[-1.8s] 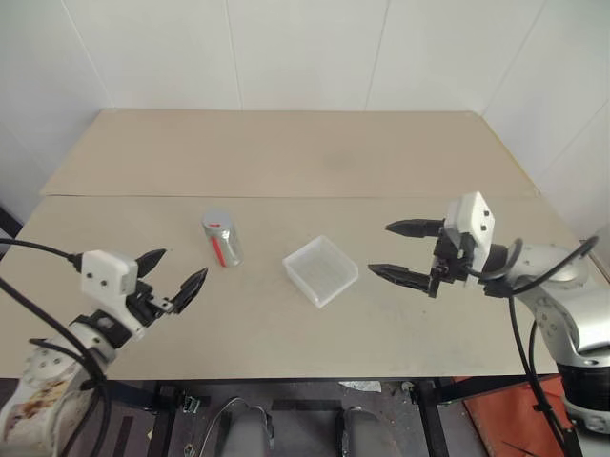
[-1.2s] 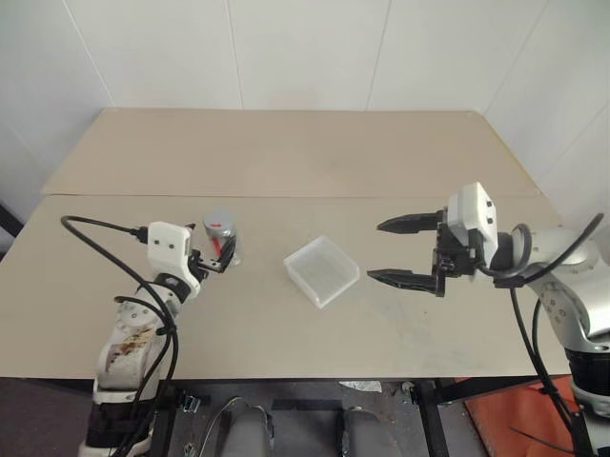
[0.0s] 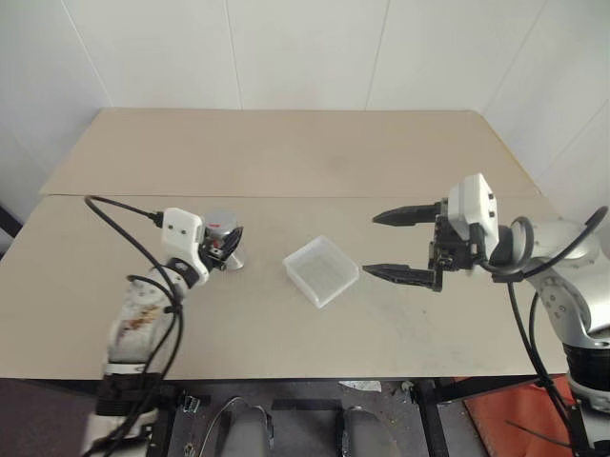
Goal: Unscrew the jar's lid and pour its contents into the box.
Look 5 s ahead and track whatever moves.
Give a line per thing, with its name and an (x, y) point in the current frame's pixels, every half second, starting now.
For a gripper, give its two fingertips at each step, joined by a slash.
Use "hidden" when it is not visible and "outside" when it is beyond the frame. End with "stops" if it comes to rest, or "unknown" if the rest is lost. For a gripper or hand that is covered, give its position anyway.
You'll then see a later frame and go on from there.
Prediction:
silver jar with red stripe: (226, 243) (254, 236) (274, 232) (276, 232) (279, 240) (274, 243) (266, 238) (272, 235) (272, 235) (268, 234) (255, 234)
grey lid with red mark: (220, 222) (249, 212) (269, 206) (272, 206) (277, 213) (272, 217) (263, 211) (268, 208) (269, 209) (264, 208) (251, 209)
left gripper: (242, 227)/(209, 224) (269, 230)/(249, 208) (288, 233)/(276, 198) (291, 234)/(279, 197) (294, 244)/(283, 205) (291, 248)/(280, 209) (284, 240)/(272, 203) (289, 236)/(275, 201) (289, 236)/(275, 201) (285, 235)/(271, 200) (271, 236)/(258, 201)
right gripper: (362, 268)/(372, 220) (300, 237)/(316, 190) (249, 214)/(272, 172) (249, 215)/(266, 181) (256, 226)/(265, 192) (271, 227)/(277, 183) (277, 222)/(289, 170) (232, 208)/(258, 167) (230, 215)/(257, 175) (238, 219)/(265, 179) (257, 223)/(281, 183)

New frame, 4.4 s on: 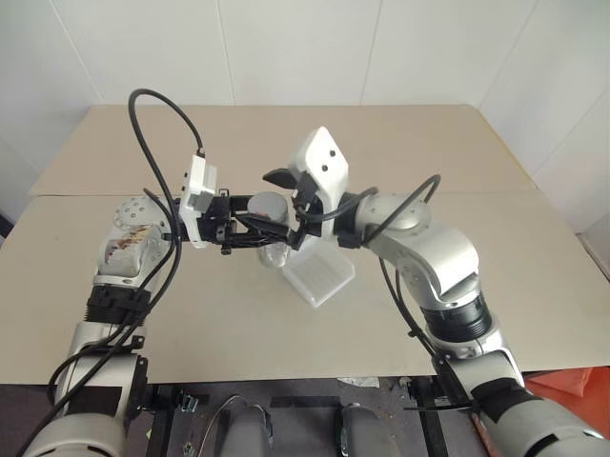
silver jar with red stripe: (271, 234) (256, 233) (251, 238) (265, 235) (268, 233) (263, 234) (256, 240) (264, 237) stops
grey lid with red mark: (267, 208) (252, 208) (246, 212) (260, 208) (263, 206) (259, 207) (251, 214) (260, 210) (262, 208) (261, 208) (257, 209)
left gripper: (288, 235)/(274, 200) (272, 235)/(259, 200) (268, 238)/(254, 204) (282, 235)/(268, 200) (284, 233)/(271, 198) (278, 237)/(267, 200) (274, 242)/(260, 206) (280, 239)/(268, 203) stops
right gripper: (235, 217)/(262, 177) (251, 227)/(275, 187) (280, 208)/(305, 170) (242, 211)/(267, 170) (225, 215)/(250, 177) (244, 218)/(266, 179) (289, 211)/(311, 176) (246, 218)/(267, 173) (226, 219)/(249, 177) (239, 222)/(260, 180) (274, 212)/(297, 174)

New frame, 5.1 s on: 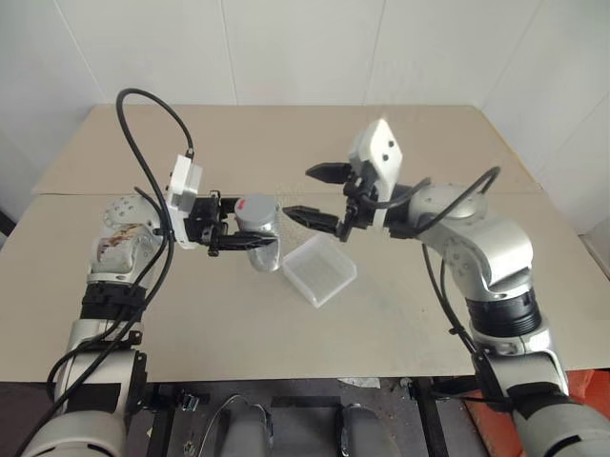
silver jar with red stripe: (261, 236) (262, 238) (263, 238) (263, 239) (263, 240) (263, 241) (261, 239) (256, 237) (272, 214) (290, 189) (304, 186)
grey lid with red mark: (255, 209) (256, 211) (258, 211) (258, 212) (258, 213) (258, 214) (272, 208) (342, 183) (367, 217) (388, 256) (394, 264)
left gripper: (277, 238)/(264, 203) (278, 240)/(265, 204) (279, 241)/(266, 205) (279, 242)/(266, 205) (279, 242)/(266, 206) (279, 244)/(266, 208) (278, 243)/(264, 207) (274, 241)/(260, 206) (291, 211)/(278, 199) (310, 179)/(297, 192) (330, 189)/(319, 195)
right gripper: (282, 209)/(305, 172) (285, 227)/(305, 184) (242, 225)/(265, 179) (239, 225)/(262, 181) (237, 226)/(259, 184) (236, 228)/(255, 188) (251, 220)/(265, 190) (322, 189)/(342, 165) (345, 212)/(367, 192) (365, 240)/(388, 222) (362, 248)/(384, 228)

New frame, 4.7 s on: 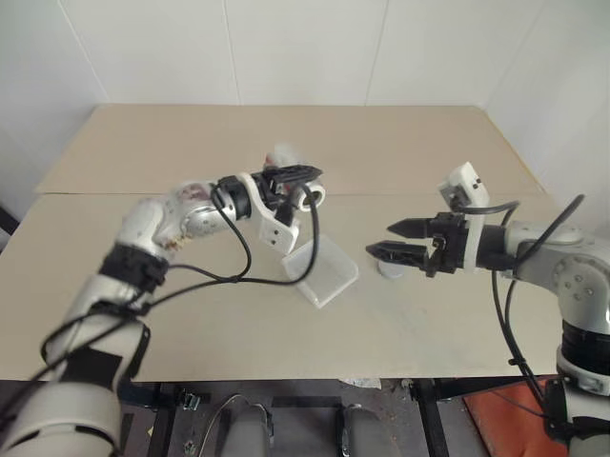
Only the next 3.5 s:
silver jar with red stripe: (295, 177) (310, 192) (315, 207) (271, 199) (253, 209) (250, 224) stops
left gripper: (322, 171)/(311, 186) (335, 200)/(325, 200) (339, 220)/(330, 211) (294, 195)/(268, 189) (273, 197)/(240, 193) (267, 225)/(235, 215) (226, 266)/(201, 234) (170, 291)/(152, 243)
right gripper: (365, 248)/(387, 228) (361, 248)/(382, 228) (357, 248)/(377, 228) (355, 248)/(375, 223) (355, 251)/(376, 224) (355, 254)/(377, 226) (361, 258)/(382, 228) (372, 262)/(392, 231)

